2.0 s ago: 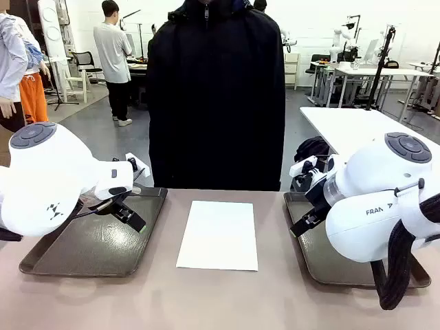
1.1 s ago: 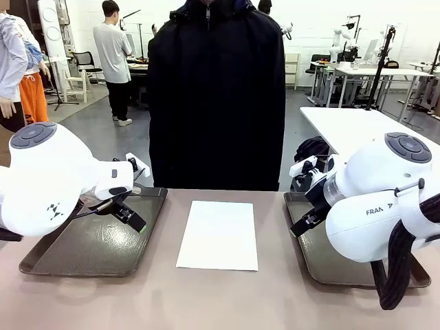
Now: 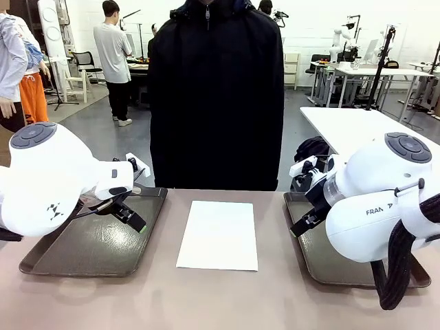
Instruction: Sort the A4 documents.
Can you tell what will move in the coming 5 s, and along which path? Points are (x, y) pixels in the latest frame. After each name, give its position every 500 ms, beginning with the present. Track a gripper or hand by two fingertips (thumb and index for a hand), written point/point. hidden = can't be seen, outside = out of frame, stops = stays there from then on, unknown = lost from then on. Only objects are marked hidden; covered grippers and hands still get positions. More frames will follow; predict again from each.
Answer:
hand on the left: outside outside outside outside outside outside outside outside outside (178, 177)/(176, 183) (200, 187)/(188, 195)
hand on the right: outside outside outside outside outside outside outside outside outside (253, 182)/(258, 188) (242, 189)/(251, 200)
robot's left gripper: (142, 229)/(121, 213) (141, 222)/(118, 207) (127, 197)/(102, 185) (94, 182)/(74, 173) (70, 170)/(50, 163) (68, 166)/(49, 161) (68, 168)/(50, 163) stops
robot's right gripper: (317, 217)/(294, 232) (321, 213)/(298, 228) (338, 197)/(313, 207) (377, 173)/(350, 179) (382, 174)/(356, 180) (391, 176)/(366, 181) (389, 179)/(364, 184) stops

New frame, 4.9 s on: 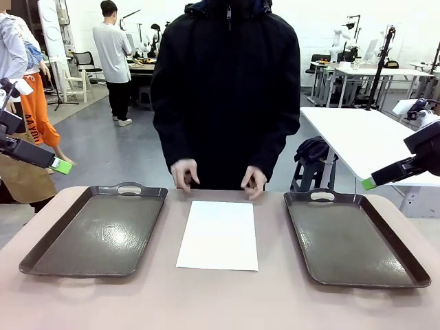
white A4 sheet: (219, 235) (219, 235) (219, 234) (226, 193) (229, 176) (234, 174) (235, 171) (226, 169) stops
hand on the left: (199, 183)/(188, 191) (204, 205)/(187, 209) (199, 203)/(190, 204) (195, 183)/(188, 184) (205, 168)/(197, 171) (207, 165)/(199, 168) (206, 163)/(197, 166) (202, 162)/(195, 166) (154, 164)/(122, 169) (155, 168)/(123, 178) (155, 171)/(121, 184)
hand on the right: (243, 187)/(250, 198) (241, 195)/(252, 208) (243, 195)/(252, 208) (250, 184)/(258, 199) (257, 169)/(264, 173) (258, 166)/(265, 170) (251, 166)/(261, 169) (250, 164)/(260, 168) stops

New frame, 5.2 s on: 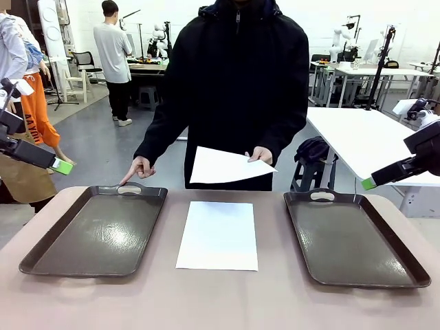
white A4 sheet: (225, 168) (222, 168) (223, 170) (220, 170) (219, 171) (221, 171) (219, 171) (217, 170) (215, 170) (215, 170) (216, 175)
hand on the left: (154, 172)/(120, 185) (152, 172)/(118, 187) (150, 173)/(117, 189) stops
hand on the right: (248, 161)/(259, 164) (245, 159)/(256, 163) (244, 160)/(256, 163) (242, 160)/(254, 164) (241, 160)/(253, 164) (242, 161)/(254, 164) (241, 161)/(253, 164) (239, 160)/(251, 163) (238, 160)/(250, 163) stops
robot's left gripper: (69, 170)/(51, 165) (111, 176)/(93, 177) (166, 164)/(150, 177) (191, 158)/(176, 173) (202, 159)/(192, 180) (201, 156)/(196, 181) (204, 158)/(199, 183) (207, 164)/(205, 179) (206, 171)/(206, 173) stops

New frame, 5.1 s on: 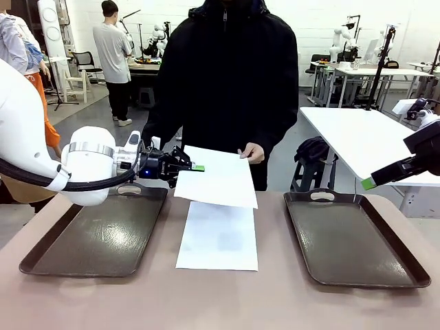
white A4 sheet: (217, 177) (217, 178) (215, 182) (204, 191) (176, 202) (147, 212) (131, 217) (120, 220) (108, 224) stops
hand on the left: (148, 177)/(118, 190) (148, 177)/(118, 190) (148, 177)/(118, 189) (149, 177)/(119, 188) (149, 178)/(121, 187) (149, 180)/(123, 186) (148, 181)/(125, 183) stops
hand on the right: (241, 157)/(248, 161) (242, 158)/(245, 160) (243, 156)/(236, 155) (250, 158)/(244, 157) (256, 170)/(255, 171) (263, 182)/(266, 184) (265, 188)/(269, 190) stops
robot's left gripper: (204, 171)/(204, 171) (204, 171)/(204, 171) (204, 171)/(204, 171) (204, 175)/(204, 175) (167, 165)/(167, 165) (140, 192)/(140, 192) (133, 200)/(133, 200) (114, 209)/(114, 209) (100, 212)/(100, 212) (100, 214)/(100, 214) (105, 215)/(96, 220)

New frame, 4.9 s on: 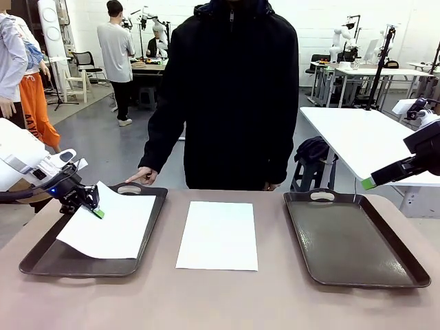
hand on the left: (150, 183)/(125, 181) (147, 173)/(126, 182) (153, 170)/(138, 180) (182, 179)/(176, 182) (182, 185)/(175, 187) (183, 184)/(176, 186) (182, 185)/(175, 187) (182, 187)/(175, 188) (182, 187)/(175, 188) (184, 183)/(177, 185) (192, 171)/(186, 175)
hand on the right: (265, 188)/(269, 190) (265, 188)/(269, 190) (265, 188)/(269, 190) (264, 188)/(268, 190) (263, 188)/(267, 190) (263, 188)/(267, 190) (263, 188)/(267, 190) (264, 188)/(268, 190) (264, 188)/(268, 190) (262, 186)/(265, 188) (252, 176)/(253, 182)
robot's left gripper: (104, 215)/(98, 219) (105, 211)/(87, 220) (101, 205)/(78, 216) (101, 204)/(77, 215) (101, 204)/(78, 215) (101, 204)/(78, 215) (101, 204)/(78, 215) (112, 172)/(91, 176) (93, 160)/(80, 159) (78, 162)/(70, 155) (76, 172)/(68, 162)

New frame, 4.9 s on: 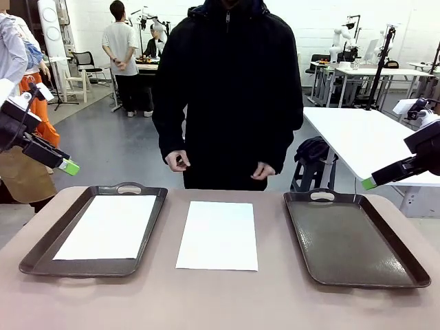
white A4 sheet: (219, 236) (219, 236) (219, 236) (219, 236) (218, 234) (214, 230) (210, 196) (207, 174) (208, 181) (211, 183) (214, 186)
hand on the left: (189, 165)/(185, 169) (204, 193)/(188, 197) (207, 205)/(187, 209) (205, 206)/(188, 210) (197, 205)/(187, 206) (188, 200)/(184, 201) (180, 182)/(175, 184) (182, 165)/(173, 168) (187, 164)/(177, 169) (193, 167)/(181, 171) (195, 169)/(183, 173)
hand on the right: (254, 175)/(252, 178) (244, 181)/(254, 196) (239, 184)/(254, 204) (238, 185)/(252, 206) (240, 185)/(251, 206) (242, 186)/(252, 206) (239, 176)/(248, 190) (233, 162)/(240, 166) (233, 163)/(241, 166) (235, 164)/(243, 167) (236, 166)/(244, 169)

